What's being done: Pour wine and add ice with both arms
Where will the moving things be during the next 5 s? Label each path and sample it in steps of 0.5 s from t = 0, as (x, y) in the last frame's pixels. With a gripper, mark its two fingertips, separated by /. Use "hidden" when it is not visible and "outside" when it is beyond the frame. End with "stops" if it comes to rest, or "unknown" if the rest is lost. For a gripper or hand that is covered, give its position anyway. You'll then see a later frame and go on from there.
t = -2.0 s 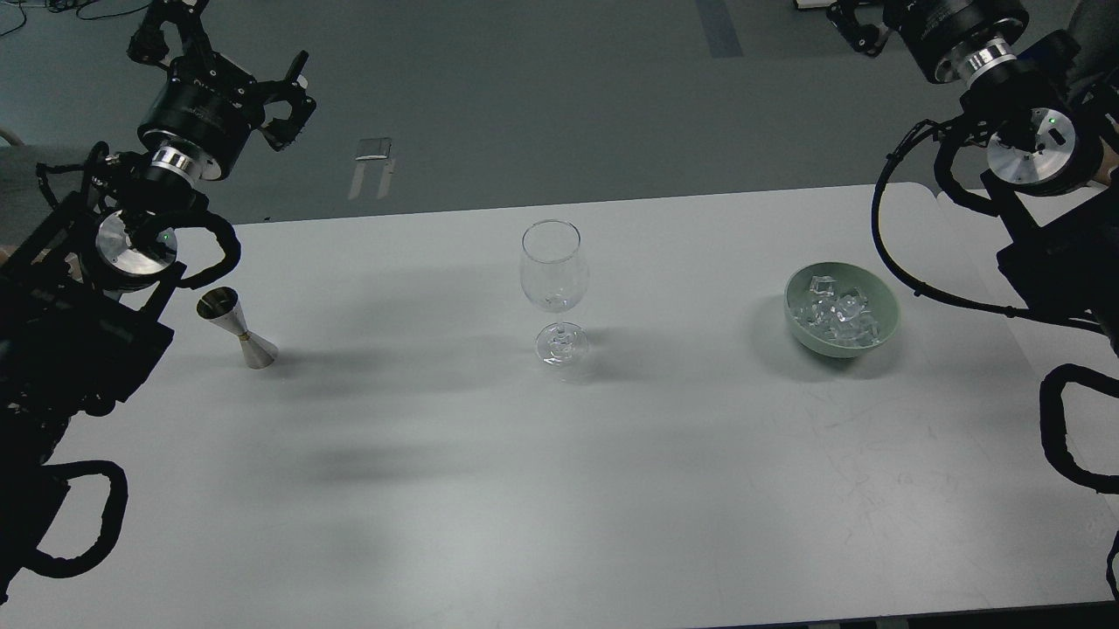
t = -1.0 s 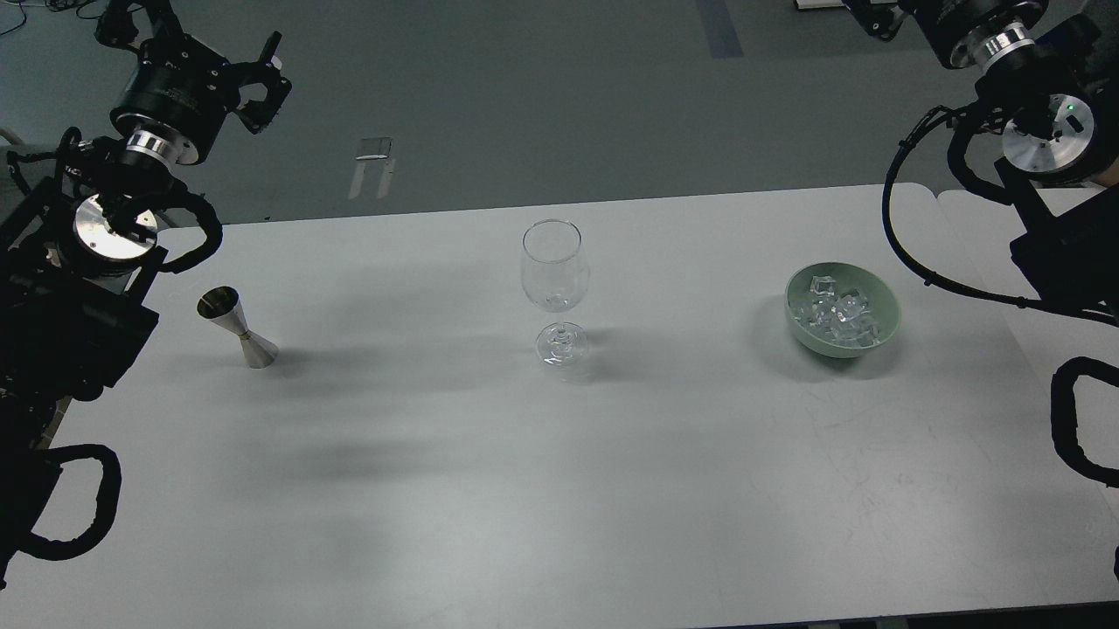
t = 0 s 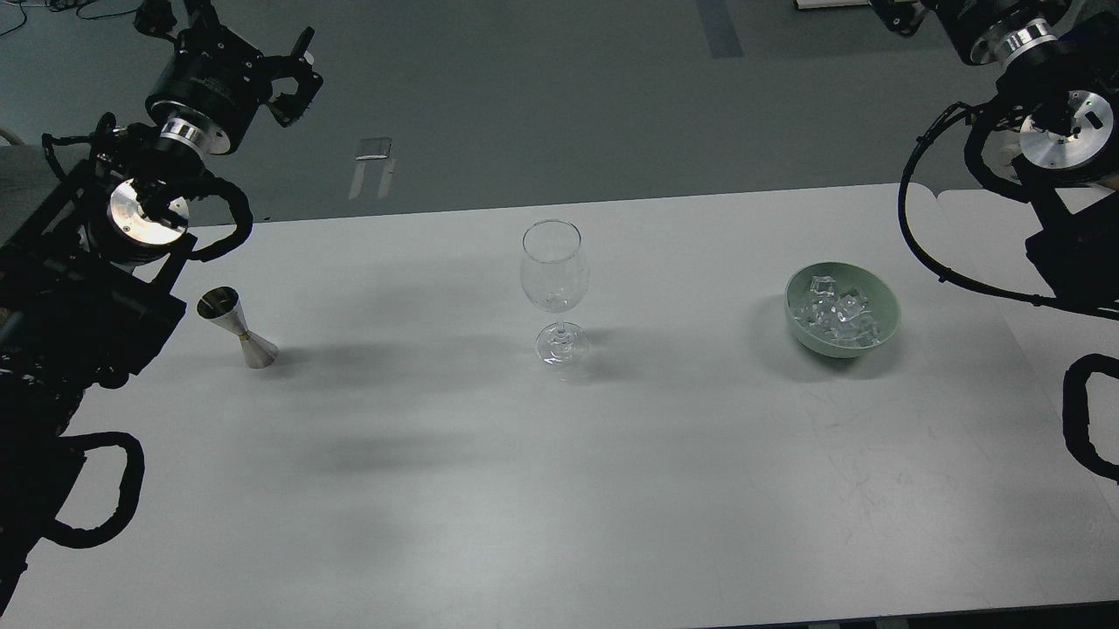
left gripper: (206, 0)/(311, 28) (258, 0)/(361, 29) (238, 16)/(347, 37) (188, 97)/(296, 130) (138, 179)/(245, 223) (129, 301)/(230, 318) (150, 346)/(238, 354) (180, 346)/(243, 348) (182, 351)/(245, 351) (185, 342)/(248, 342) (190, 344)/(253, 344)
right gripper: (874, 0)/(976, 0) (873, 0)/(975, 0) (883, 0)/(986, 0) (889, 0)/(992, 0) (896, 0)/(999, 0) (910, 16)/(1014, 0) (918, 14)/(1021, 0) (955, 5)/(1055, 0) (961, 2)/(1060, 0) stops

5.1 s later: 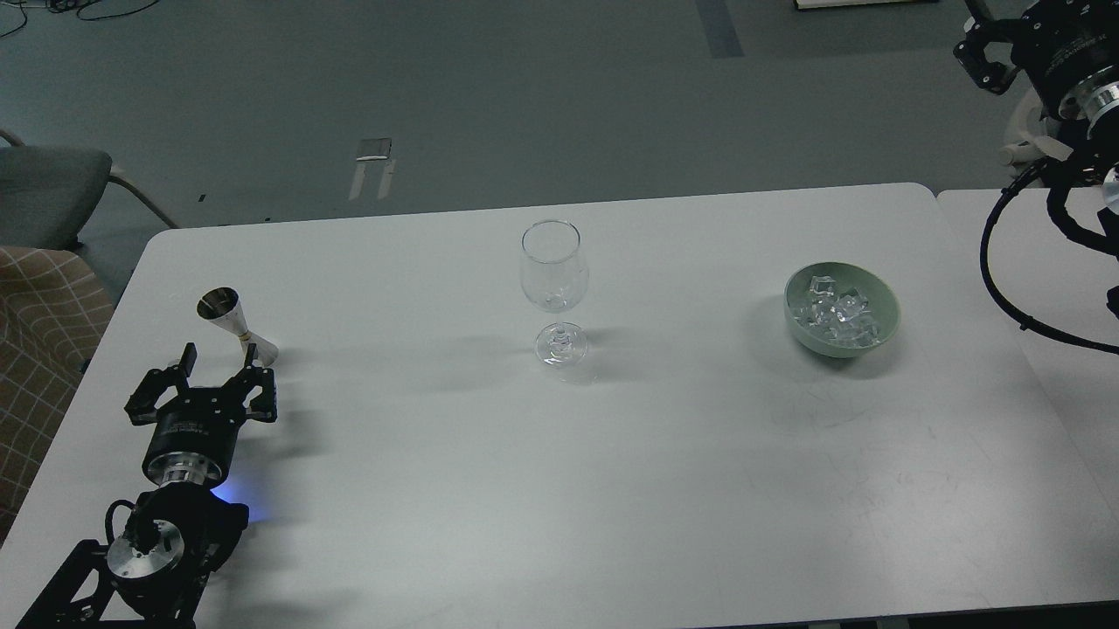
left gripper: (191, 344)/(254, 344) (192, 343)/(252, 343) (195, 331)/(253, 331) (197, 319)/(256, 321) (196, 317)/(254, 318) (200, 310)/(253, 309) (207, 307)/(255, 304) (216, 307)/(258, 301) (219, 308)/(258, 302) (219, 306)/(256, 299) (216, 300)/(254, 293)

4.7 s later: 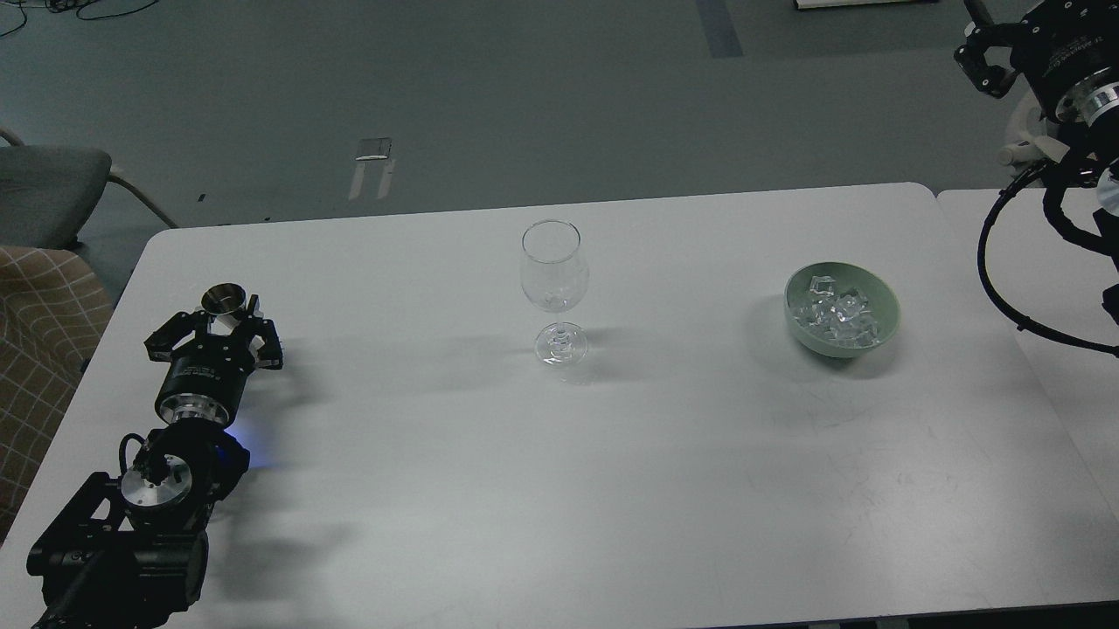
steel jigger: (240, 325) (238, 316) (237, 297) (236, 277) (234, 249) (231, 212) (291, 187) (340, 184) (376, 160) (462, 170) (469, 175)
left gripper: (217, 304)/(255, 297) (215, 297)/(254, 288) (217, 284)/(252, 274) (219, 270)/(251, 260) (220, 247)/(250, 236) (219, 210)/(252, 196) (281, 180)/(315, 166) (328, 177)/(365, 164) (363, 151)/(400, 146) (448, 158)/(483, 163) (454, 161)/(489, 168)
right gripper: (969, 0)/(1068, 0) (969, 0)/(1068, 0) (971, 0)/(1070, 0) (972, 0)/(1072, 0) (976, 0)/(1075, 0) (989, 0)/(1089, 0) (1014, 0)/(1113, 0) (1024, 5)/(1117, 0) (1033, 19)/(1117, 0) stops

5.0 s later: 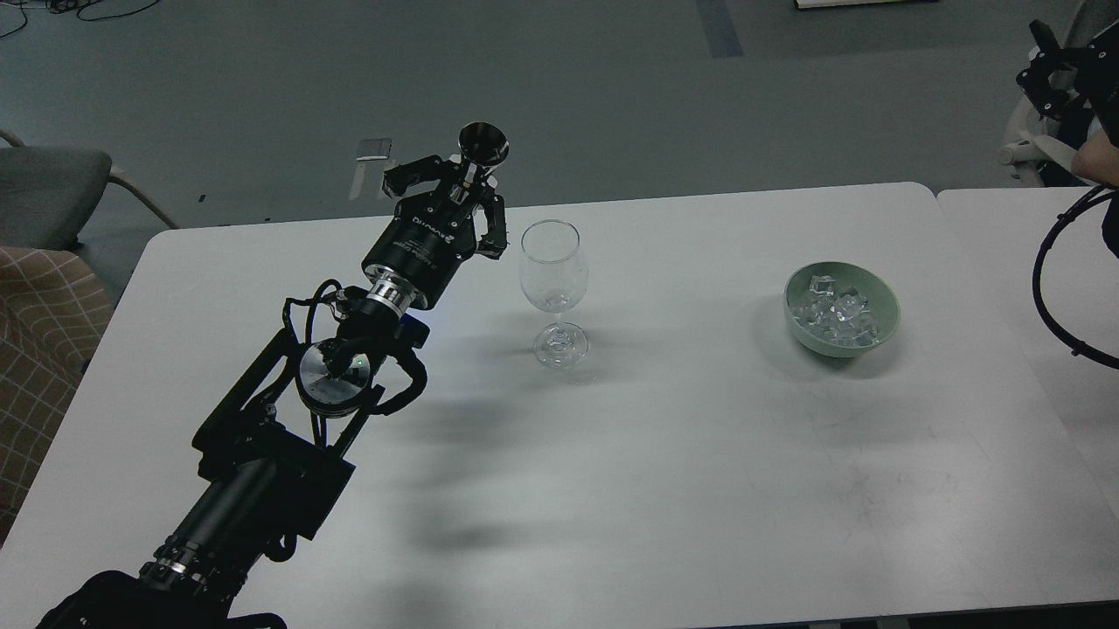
steel jigger: (469, 175) (472, 175) (470, 173) (470, 165) (480, 166) (492, 173) (496, 175) (500, 175) (502, 176) (508, 180) (495, 175)
left gripper: (455, 161)/(490, 168) (460, 160)/(493, 171) (456, 154)/(490, 172) (456, 144)/(489, 165) (470, 144)/(498, 166) (492, 147)/(507, 174) (507, 147)/(510, 178) (510, 145)/(512, 178) (512, 145)/(514, 180) (519, 148)/(517, 182) (506, 142)/(502, 177)

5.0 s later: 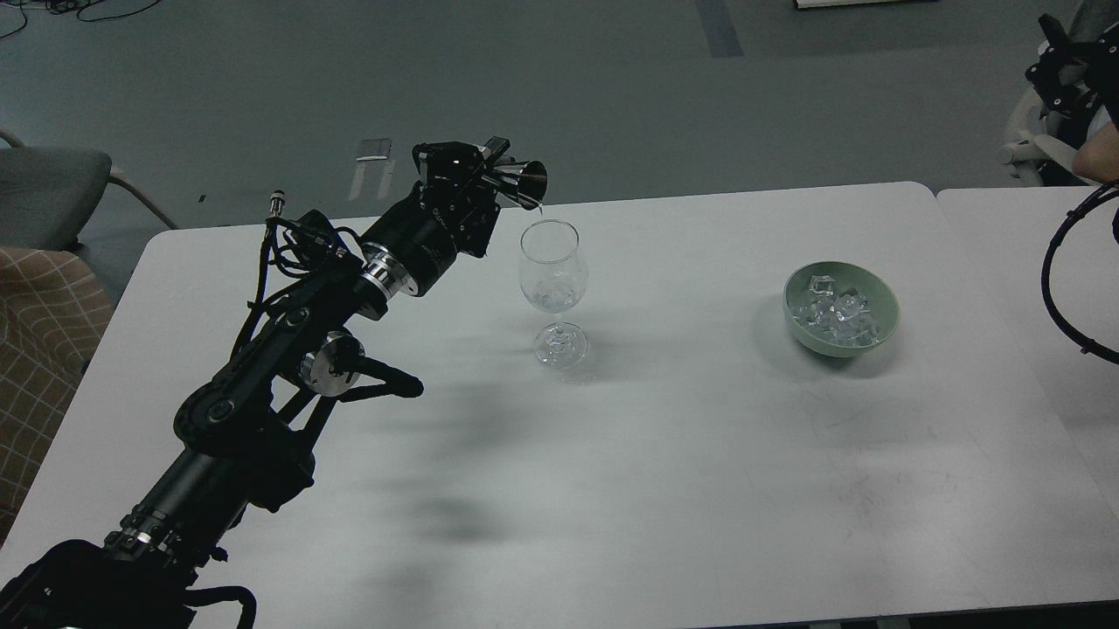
steel jigger: (495, 175) (506, 182) (510, 179) (513, 169) (512, 165) (517, 166) (483, 119) (367, 92) (289, 151) (268, 250) (268, 296)
left gripper: (505, 142)/(502, 176) (515, 149)/(510, 182) (519, 147)/(513, 180) (525, 135)/(515, 170) (530, 132)/(512, 167) (538, 133)/(517, 168) (492, 84)/(488, 121) (360, 67)/(382, 92) (276, 138)/(308, 150) (254, 242)/(283, 248) (254, 291)/(282, 293)

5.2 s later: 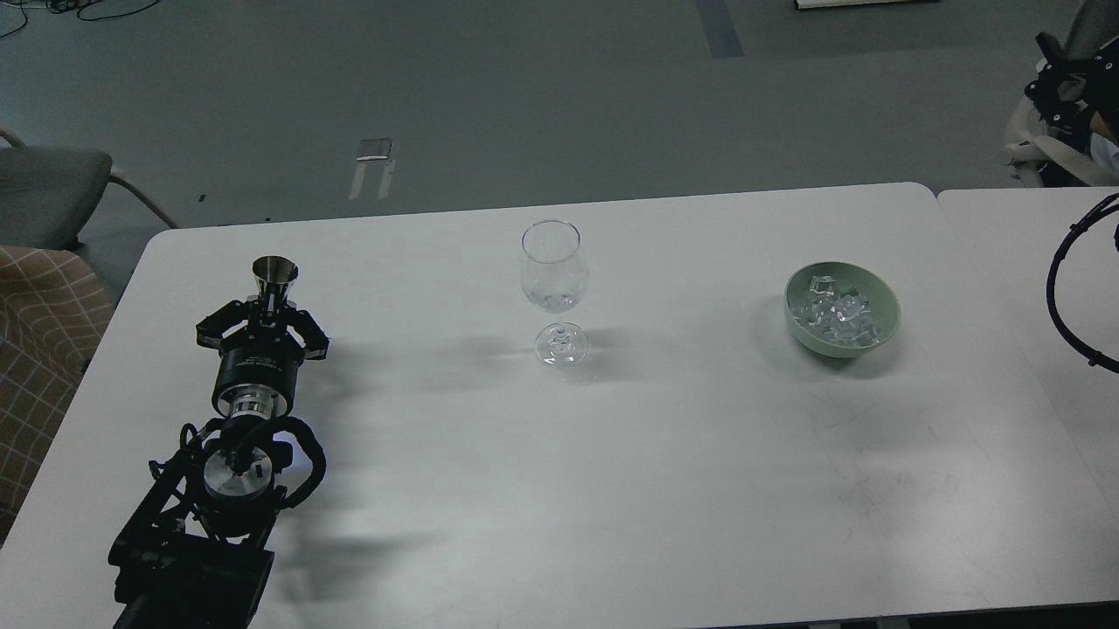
steel jigger: (273, 302) (280, 294) (280, 293) (286, 300) (292, 312) stops
left gripper: (259, 297)/(287, 299) (266, 288)/(294, 292) (260, 283)/(294, 285) (257, 278)/(300, 283) (258, 266)/(307, 275) (254, 266)/(311, 278) (243, 243)/(311, 257) (226, 209)/(310, 228) (207, 157)/(297, 188) (215, 98)/(299, 147) (224, 66)/(304, 124)
right gripper: (1040, 35)/(1117, 7) (1039, 38)/(1117, 10) (1039, 47)/(1117, 19) (1039, 47)/(1117, 19) (1039, 49)/(1117, 21) (1040, 51)/(1117, 23) (1040, 47)/(1117, 19) (1033, 34)/(1117, 9) (1018, 41)/(1094, 4) (1000, 63)/(1045, 2) (984, 79)/(974, 11)

